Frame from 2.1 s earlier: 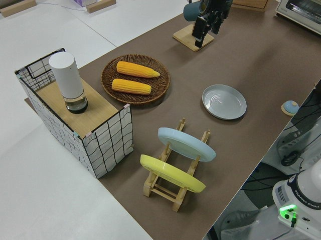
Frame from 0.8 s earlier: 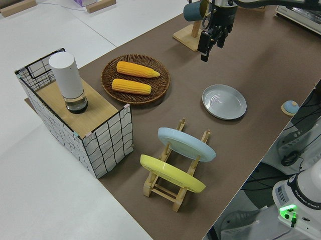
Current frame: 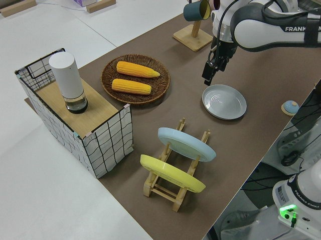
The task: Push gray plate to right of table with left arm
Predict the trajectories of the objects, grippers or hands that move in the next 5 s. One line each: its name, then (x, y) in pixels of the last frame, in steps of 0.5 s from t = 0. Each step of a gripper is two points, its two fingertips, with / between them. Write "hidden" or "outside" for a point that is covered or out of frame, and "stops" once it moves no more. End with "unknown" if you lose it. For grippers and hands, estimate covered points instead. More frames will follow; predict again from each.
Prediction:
gray plate: (224, 102) (224, 102) (224, 102) (224, 102) (224, 102) (224, 102) (226, 100) (228, 98) (230, 95) (238, 88) (245, 80)
robot's left gripper: (220, 71)/(207, 85) (222, 82)/(210, 95) (223, 94)/(211, 107) (220, 102)/(209, 114) (219, 107)/(208, 120) (219, 109)/(208, 120) (212, 115)/(212, 115) (212, 115)/(212, 115) (217, 109)/(217, 109) (226, 100)/(226, 101) (238, 91)/(237, 91)

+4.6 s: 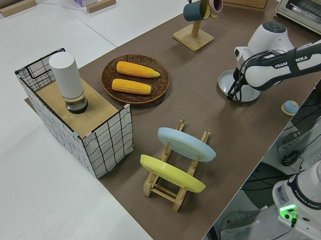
gray plate: (239, 86) (247, 78) (254, 71) (262, 64) (265, 57) (267, 52) (267, 48) stops
robot's left gripper: (229, 99)/(228, 99) (239, 90)/(239, 90) (248, 82)/(248, 82) (255, 75)/(255, 75) (260, 67)/(260, 67) (261, 60)/(261, 60) (262, 59)/(261, 60) (264, 53)/(261, 63) (263, 53)/(260, 65) (258, 51)/(254, 61) (255, 49)/(249, 58)

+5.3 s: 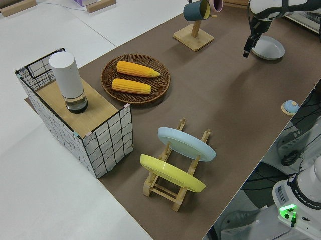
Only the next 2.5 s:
robot's left gripper: (251, 48)/(244, 57) (239, 47)/(230, 56) (228, 49)/(216, 60) (221, 51)/(206, 62) (217, 48)/(200, 59) (216, 38)/(198, 48)

